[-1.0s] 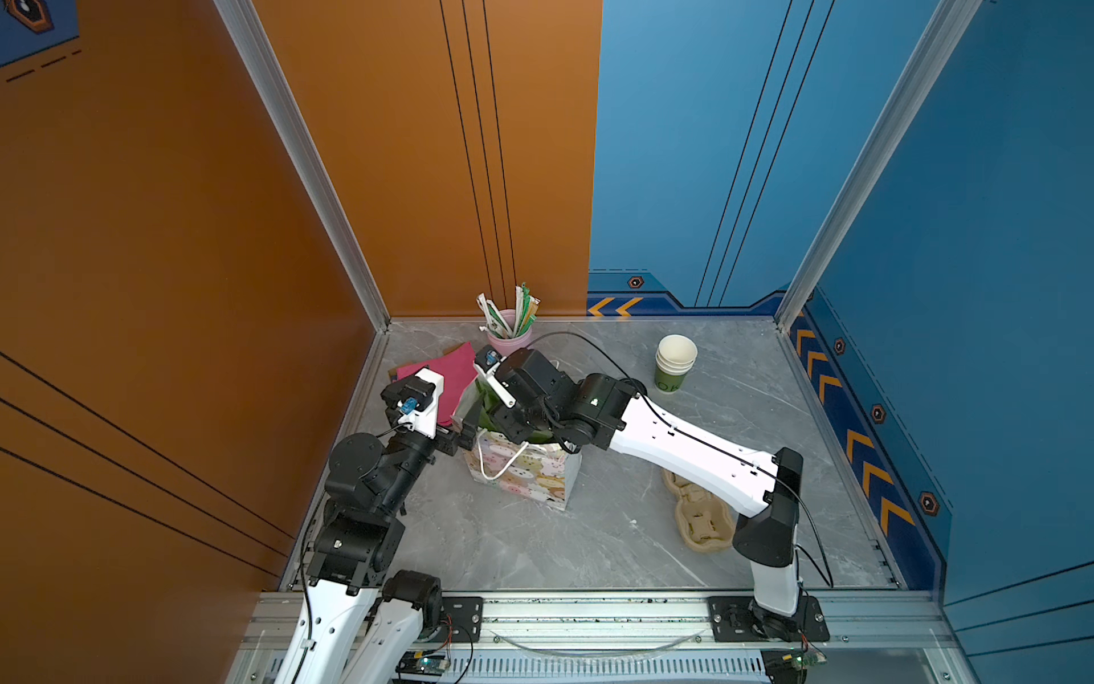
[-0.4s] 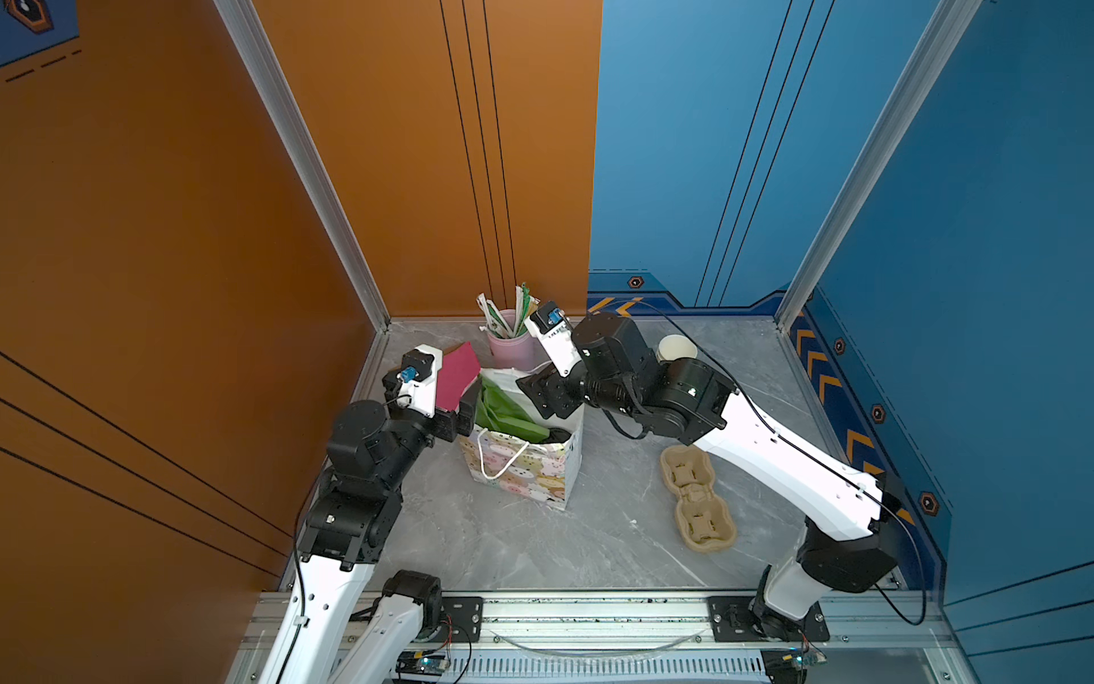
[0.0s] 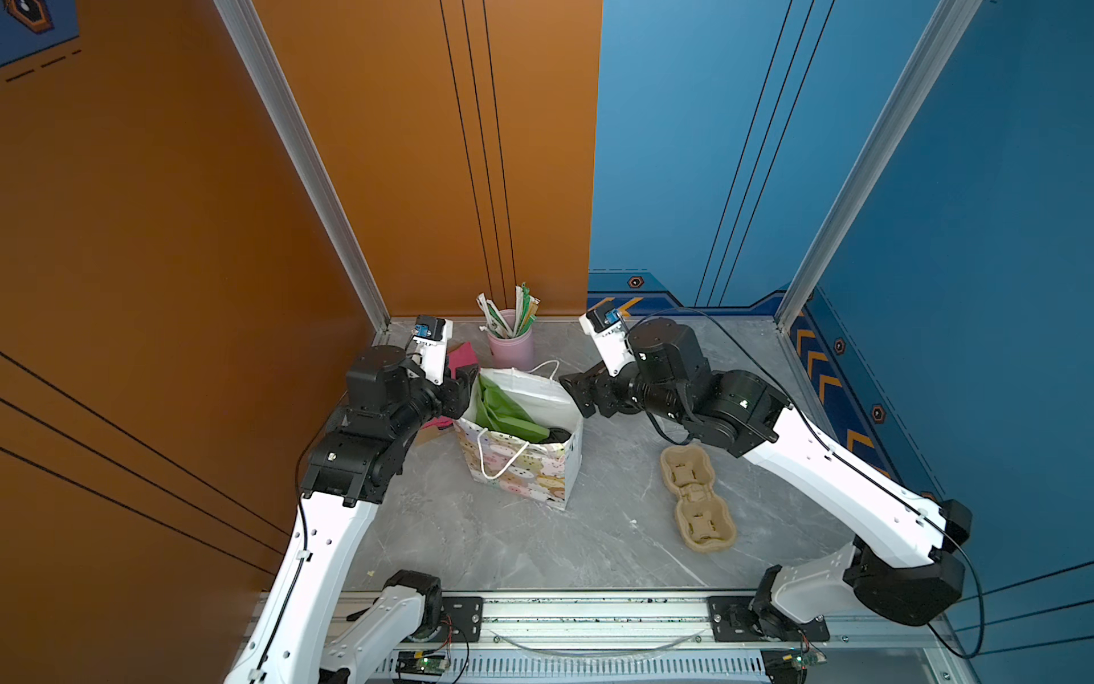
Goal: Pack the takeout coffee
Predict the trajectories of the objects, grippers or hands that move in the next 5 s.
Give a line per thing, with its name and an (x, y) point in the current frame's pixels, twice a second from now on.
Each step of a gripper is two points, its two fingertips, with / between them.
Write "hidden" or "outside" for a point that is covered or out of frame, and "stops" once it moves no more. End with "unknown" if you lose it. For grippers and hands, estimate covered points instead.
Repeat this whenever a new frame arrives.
left gripper: (475, 371)/(465, 368) (492, 392)/(484, 386) (501, 396)/(492, 392) (506, 389)/(496, 385) (484, 375)/(473, 374) (452, 388)/(440, 385) (439, 425)/(422, 406) (446, 429)/(431, 417) (454, 429)/(417, 428) (454, 428)/(407, 426) (453, 426)/(407, 422)
right gripper: (581, 412)/(559, 380) (610, 412)/(590, 378) (610, 412)/(591, 377) (613, 412)/(595, 376) (641, 415)/(624, 378) (680, 425)/(669, 390) (706, 441)/(704, 411) stops

